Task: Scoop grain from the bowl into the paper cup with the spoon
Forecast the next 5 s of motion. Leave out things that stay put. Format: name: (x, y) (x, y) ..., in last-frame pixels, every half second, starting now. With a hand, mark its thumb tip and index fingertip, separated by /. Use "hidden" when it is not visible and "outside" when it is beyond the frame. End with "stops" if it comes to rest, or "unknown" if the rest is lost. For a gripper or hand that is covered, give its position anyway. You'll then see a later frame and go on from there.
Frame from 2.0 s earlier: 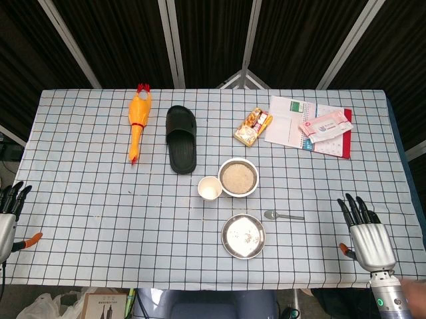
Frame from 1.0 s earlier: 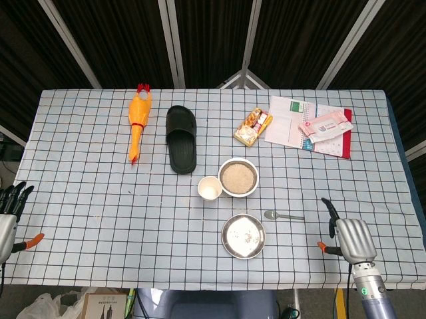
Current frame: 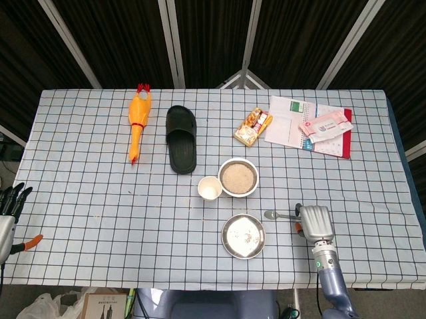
metal spoon: (284, 216) (284, 216) (284, 216) (284, 216) (285, 214) (283, 201) (274, 181) (263, 176) (255, 175) (252, 171) (250, 171)
right robot hand: (298, 224)/(298, 215) (297, 221)/(297, 213) (297, 221)/(297, 214) (296, 220)/(297, 215) (298, 218)/(299, 213) (298, 204)/(298, 199) (289, 183)/(288, 177) (273, 178)/(271, 172) (263, 178)/(262, 172) (258, 175)/(257, 169) (256, 173)/(254, 167)

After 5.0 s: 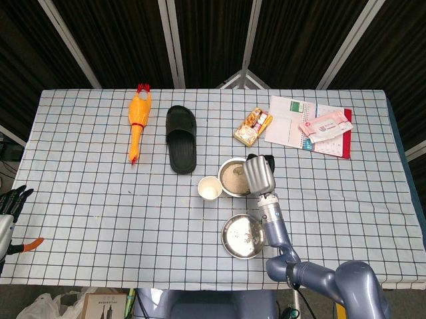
metal spoon: (250, 171) (243, 177) (240, 179) (243, 178) (245, 178) (246, 177) (243, 176) (235, 178) (226, 187) (220, 186) (215, 183)
right robot hand: (256, 173)/(254, 167) (249, 181)/(248, 175) (246, 183)/(245, 177) (252, 181)/(251, 175) (256, 181)/(255, 175) (259, 180)/(258, 174) (257, 179)/(256, 173) (249, 181)/(248, 175) (239, 190)/(239, 184) (232, 188)/(230, 182) (226, 185)/(224, 178)

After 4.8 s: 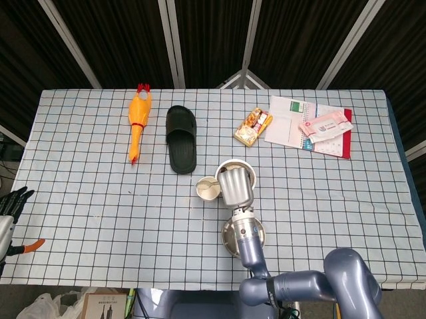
metal spoon: (216, 183) (215, 183) (218, 182) (221, 182) (223, 180) (224, 181) (224, 179) (226, 180) stops
right robot hand: (226, 185)/(224, 179) (226, 184)/(224, 178) (230, 183)/(228, 177) (234, 182)/(232, 176) (237, 182)/(235, 176) stops

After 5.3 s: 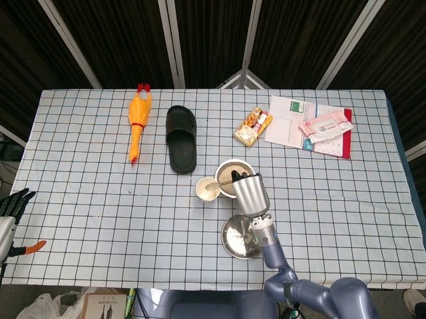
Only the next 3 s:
metal spoon: (224, 183) (220, 185) (230, 203) (241, 223) (252, 227) (259, 227) (260, 227)
right robot hand: (238, 183)/(235, 177) (234, 184)/(232, 179) (245, 202)/(242, 196) (253, 222)/(250, 216) (263, 225)/(260, 219) (271, 224)/(269, 215) (290, 222)/(283, 197)

